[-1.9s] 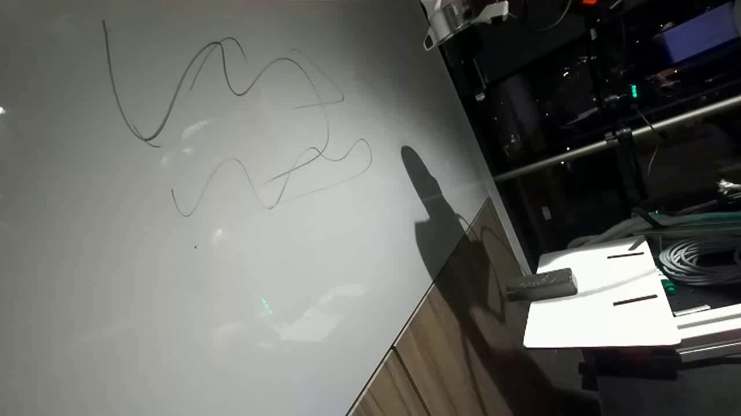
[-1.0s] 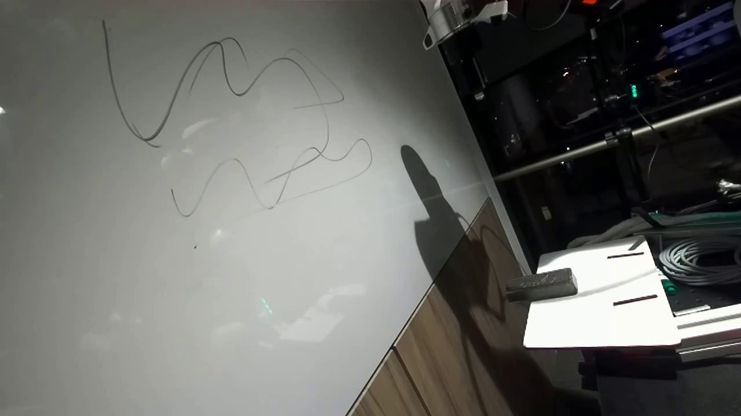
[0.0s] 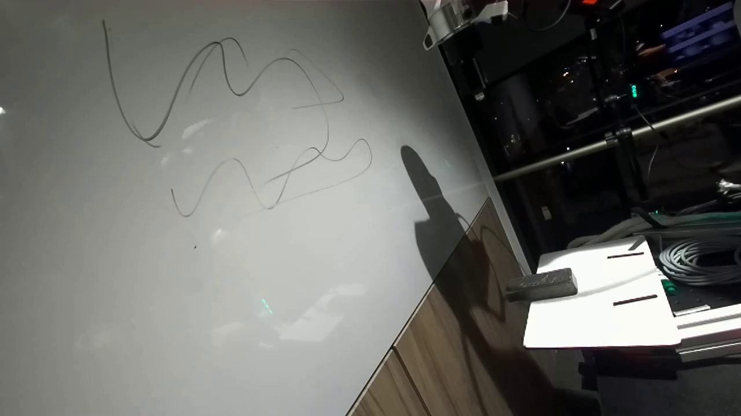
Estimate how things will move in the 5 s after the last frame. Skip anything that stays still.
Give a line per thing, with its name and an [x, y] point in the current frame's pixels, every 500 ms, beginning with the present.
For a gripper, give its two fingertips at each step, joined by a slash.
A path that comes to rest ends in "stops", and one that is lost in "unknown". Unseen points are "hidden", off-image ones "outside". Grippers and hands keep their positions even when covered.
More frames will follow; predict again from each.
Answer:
gripper: [487, 103]/[486, 109] [494, 114]/[497, 122] [517, 135]/[521, 148] [516, 160]/[512, 177] [519, 191]/[514, 211] [518, 190]/[512, 209] [518, 192]/[514, 212] [519, 200]/[518, 223] [531, 216]/[529, 240] [537, 238]/[537, 264] [544, 244]/[544, 270]

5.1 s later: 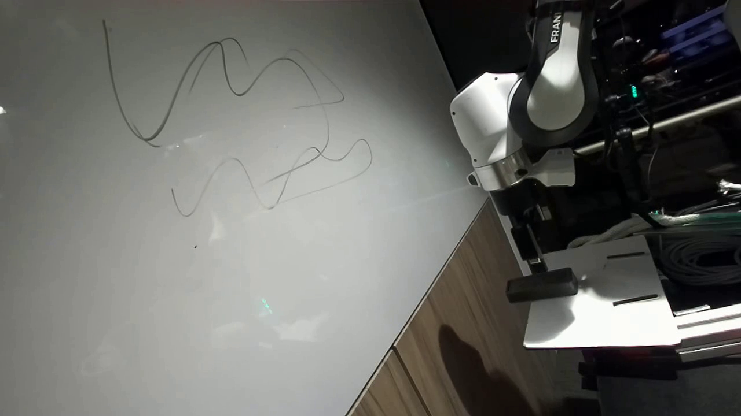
gripper: [543, 246]/[542, 271] [543, 256]/[545, 281] [540, 258]/[542, 283] [537, 261]/[539, 285] [538, 267]/[541, 292] [536, 264]/[538, 289] [545, 264]/[549, 290] [546, 266]/[550, 292] [547, 267]/[551, 293] [549, 271]/[553, 294] [551, 277]/[553, 292]

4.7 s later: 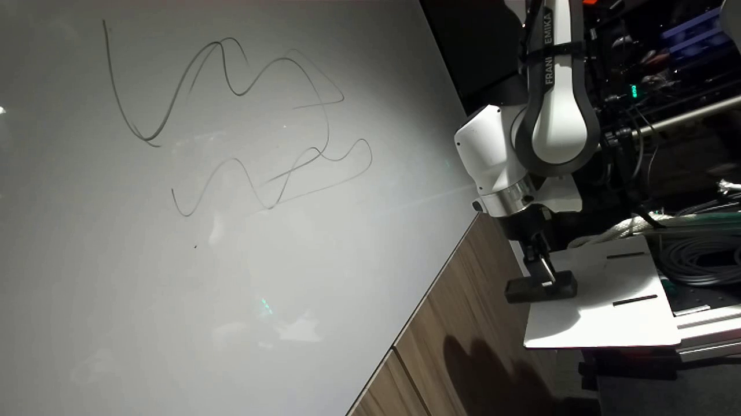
black whiteboard eraser: [541, 288] [534, 286] [502, 272] [419, 231] [331, 180] [264, 124] [195, 62] [136, 66] [124, 80] [179, 71] [235, 61]
gripper: [550, 275]/[553, 293] [551, 277]/[553, 292] [521, 266]/[524, 281] [434, 227]/[432, 241] [345, 173]/[337, 183] [291, 125]/[278, 133] [223, 58]/[207, 71] [182, 63]/[164, 82] [137, 108]/[113, 131] [170, 115]/[150, 136] [246, 82]/[233, 100]

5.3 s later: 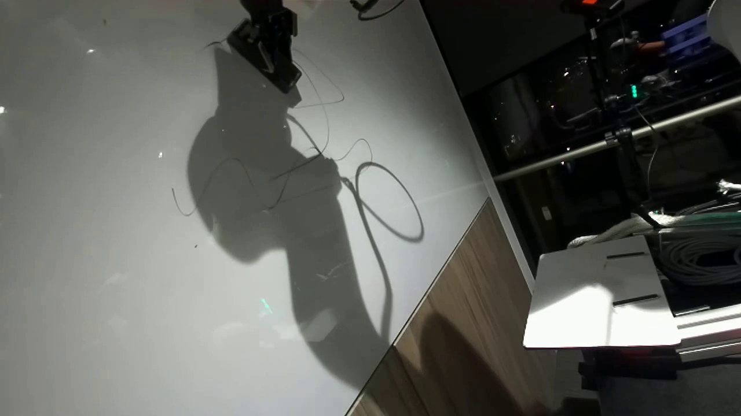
black whiteboard eraser: [264, 57] [312, 51] [348, 72] [367, 91] [342, 86] [306, 101] [283, 85] [264, 49] [257, 29] [282, 51] [306, 72]
gripper: [284, 62]/[273, 78] [337, 48]/[327, 62] [353, 71]/[342, 83] [388, 101]/[379, 111] [355, 92]/[345, 101] [324, 106]/[314, 115] [280, 126]/[268, 139] [230, 56]/[214, 67] [293, 40]/[282, 49] [338, 71]/[329, 81] [352, 92]/[344, 102]

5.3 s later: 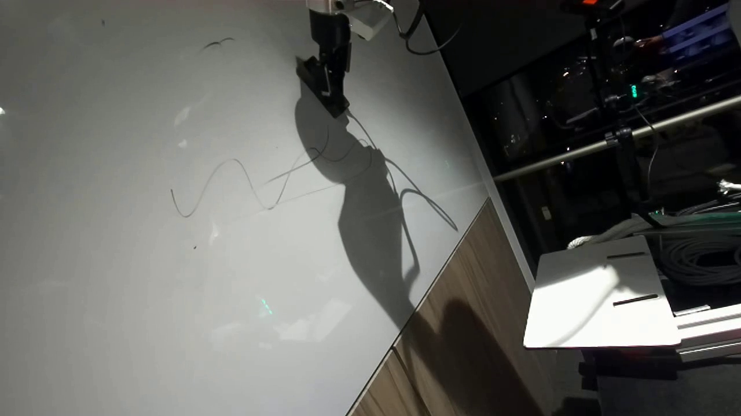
black whiteboard eraser: [323, 87] [256, 63] [207, 42] [220, 37] [269, 56] [317, 75] [356, 115] [374, 146] [347, 149] [301, 156] [251, 174]
gripper: [337, 94]/[329, 104] [263, 70]/[252, 80] [231, 56]/[218, 67] [244, 40]/[233, 51] [299, 17]/[289, 27] [334, 72]/[326, 82] [373, 133]/[366, 143] [389, 152]/[382, 162] [362, 155]/[355, 165] [321, 160]/[312, 171] [273, 177]/[260, 192]

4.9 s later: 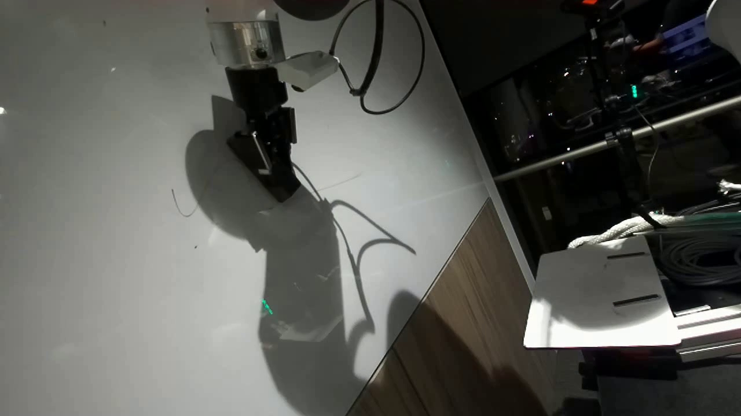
black whiteboard eraser: [264, 165] [215, 197] [231, 199] [265, 195] [319, 172] [373, 146] [377, 147] [329, 163] [263, 177] [205, 204] [193, 208]
gripper: [285, 171]/[273, 185] [244, 199]/[229, 218] [222, 218]/[204, 240] [272, 205]/[259, 223] [337, 176]/[329, 191] [389, 146]/[382, 158] [398, 151]/[392, 162] [341, 167]/[335, 181] [286, 178]/[277, 196] [238, 206]/[223, 228] [232, 209]/[216, 230]

